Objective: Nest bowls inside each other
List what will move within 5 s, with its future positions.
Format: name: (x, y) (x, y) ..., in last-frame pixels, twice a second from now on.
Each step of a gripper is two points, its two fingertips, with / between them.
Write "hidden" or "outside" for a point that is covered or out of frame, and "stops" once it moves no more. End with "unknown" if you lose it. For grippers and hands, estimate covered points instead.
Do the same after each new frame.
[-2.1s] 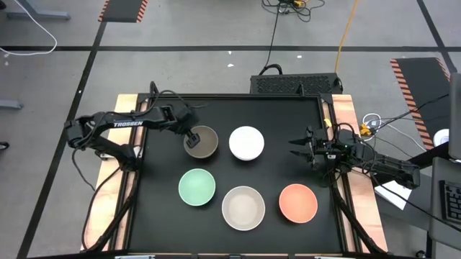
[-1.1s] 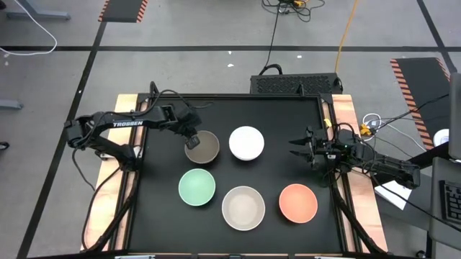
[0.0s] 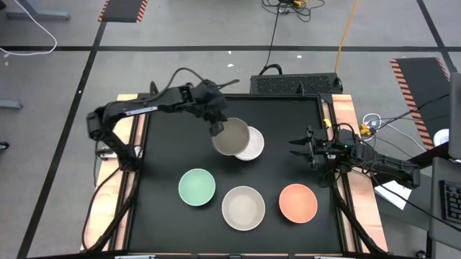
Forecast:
gray bowl: (231, 137) (248, 142) (247, 145) (246, 148) stops
left gripper: (220, 131)/(217, 134) (240, 135)/(237, 137) (241, 137)/(238, 139) (241, 141)/(238, 143) (241, 143)/(237, 145) (243, 142)/(236, 144) (242, 132)/(232, 136) (224, 122)/(216, 133) (194, 128)/(194, 143) (183, 135)/(184, 148) (184, 142)/(185, 154)

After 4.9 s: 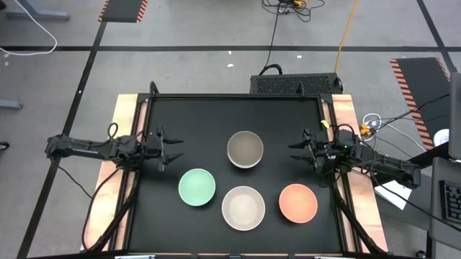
coral bowl: (298, 204) (298, 204) (298, 204) (298, 204) (298, 204) (298, 204) (298, 203) (296, 199) (292, 195) (292, 185) (291, 177)
right gripper: (288, 147)/(290, 156) (288, 146)/(290, 156) (294, 145)/(298, 157) (297, 166)/(303, 174) (300, 177)/(306, 182) (302, 186)/(308, 188) (302, 191)/(307, 192) (301, 191)/(304, 192) (293, 183)/(296, 185) (293, 169)/(296, 171) (296, 161)/(298, 163)

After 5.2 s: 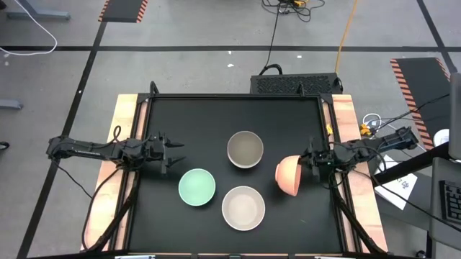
coral bowl: (289, 176) (282, 169) (274, 156) (262, 146) (251, 139) (247, 144) (251, 147) (250, 149) (251, 149) stops
right gripper: (295, 160)/(297, 163) (290, 153)/(292, 156) (282, 141)/(283, 144) (266, 132)/(268, 134) (253, 127)/(256, 128) (252, 135)/(256, 137) (254, 138)/(258, 140) (252, 142)/(256, 143) stops

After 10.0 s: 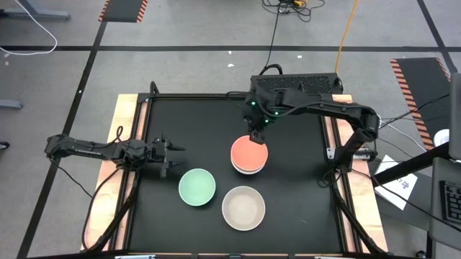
left gripper: (187, 150)/(186, 161) (186, 149)/(185, 161) (186, 149)/(185, 161) (186, 149)/(183, 162) (186, 149)/(183, 162) (186, 149)/(184, 162) (187, 149)/(184, 161) (185, 147)/(184, 160) (185, 146)/(184, 158) (188, 152)/(180, 164) (193, 163)/(172, 178)
right gripper: (251, 140)/(261, 144) (264, 138)/(269, 144) (276, 137)/(277, 143) (281, 134)/(280, 141) (282, 132)/(281, 139) (289, 131)/(290, 139) (293, 138)/(294, 146) (290, 143)/(292, 151) stops

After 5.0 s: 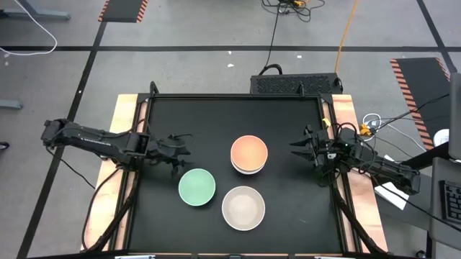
left gripper: (193, 163)/(172, 178) (191, 171)/(170, 178) (189, 177)/(169, 180) (189, 178)/(173, 184) (194, 179)/(180, 186) (194, 179)/(180, 185) (190, 181)/(182, 184) (188, 181)/(183, 184) (187, 180)/(183, 182) (187, 178)/(184, 180) (188, 175)/(184, 177)

